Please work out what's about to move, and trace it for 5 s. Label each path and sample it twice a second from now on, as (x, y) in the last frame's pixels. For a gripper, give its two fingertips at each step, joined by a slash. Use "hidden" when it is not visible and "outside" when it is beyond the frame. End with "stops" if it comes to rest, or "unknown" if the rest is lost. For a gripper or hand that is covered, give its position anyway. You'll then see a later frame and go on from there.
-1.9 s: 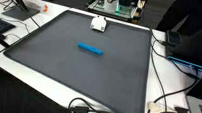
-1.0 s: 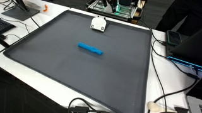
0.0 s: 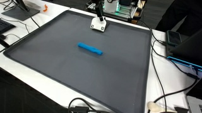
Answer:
white dough scraper: (98, 24) (98, 24) (98, 24) (98, 24) (98, 24) (98, 24) (98, 24) (97, 24) (96, 22) (97, 17) (100, 20)
gripper: (102, 15)/(102, 21) (102, 16)/(101, 21) (102, 17)/(99, 22) (102, 17)/(100, 23) (102, 19)/(100, 24) (102, 21)/(100, 25) (101, 22)/(100, 25) (99, 24)/(99, 24) (98, 23)/(98, 23) (100, 18)/(100, 18) (103, 20)/(103, 21)

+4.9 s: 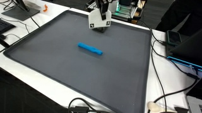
white dough scraper: (100, 19) (98, 31) (96, 37) (97, 42) (98, 44) (98, 44) (97, 45) (97, 47) (97, 49) (97, 51) (97, 52)
gripper: (103, 19)/(103, 19) (101, 29)/(101, 29) (98, 34)/(99, 34) (100, 38)/(100, 38) (99, 39)/(100, 39) (99, 39)/(100, 39) (99, 41)/(100, 41) (100, 43)/(100, 43) (99, 45)/(100, 45) (98, 47)/(99, 47) (98, 48)/(99, 48)

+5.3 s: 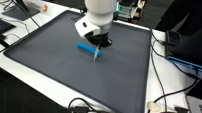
white dough scraper: (97, 52) (97, 52) (96, 51) (97, 49) (97, 47) (95, 43) (91, 40) (90, 42) (91, 44) (92, 45) (92, 46)
gripper: (98, 48)/(99, 48) (98, 48)/(98, 48) (98, 47)/(98, 47) (98, 44)/(99, 44) (98, 42)/(99, 43) (97, 39)/(98, 39) (93, 36)/(93, 36) (91, 38)/(92, 38) (92, 40)/(93, 40) (93, 41)/(93, 41) (93, 42)/(94, 42)

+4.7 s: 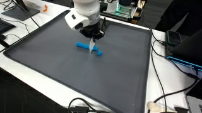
white dough scraper: (92, 46) (92, 47) (92, 47) (93, 46) (95, 42) (94, 38) (90, 35) (88, 38) (87, 41) (87, 44) (87, 45)
gripper: (93, 41)/(94, 41) (93, 43)/(94, 43) (93, 43)/(94, 43) (94, 41)/(95, 41) (95, 38)/(96, 38) (95, 34)/(96, 34) (91, 31)/(92, 31) (89, 33)/(90, 33) (88, 38)/(89, 38) (88, 40)/(88, 40) (88, 41)/(89, 41)

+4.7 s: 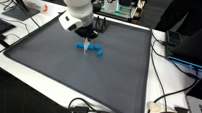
white dough scraper: (87, 45) (87, 44) (88, 44) (89, 41) (88, 38) (85, 35) (82, 37) (82, 40) (81, 42) stops
gripper: (88, 40)/(89, 41) (88, 41)/(89, 41) (89, 40)/(89, 40) (90, 36)/(91, 36) (90, 33)/(90, 33) (86, 31)/(86, 31) (82, 33)/(83, 33) (82, 36)/(82, 36) (82, 38)/(82, 38) stops

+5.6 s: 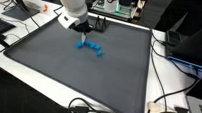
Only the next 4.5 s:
white dough scraper: (84, 39) (85, 36) (89, 30) (94, 24) (99, 21) (101, 21) (101, 23) (100, 23) stops
gripper: (84, 34)/(85, 34) (86, 32)/(87, 32) (90, 27)/(90, 27) (96, 21)/(97, 21) (102, 19)/(102, 19) (104, 20)/(104, 20) (104, 23)/(104, 23) (103, 23)/(102, 23) stops

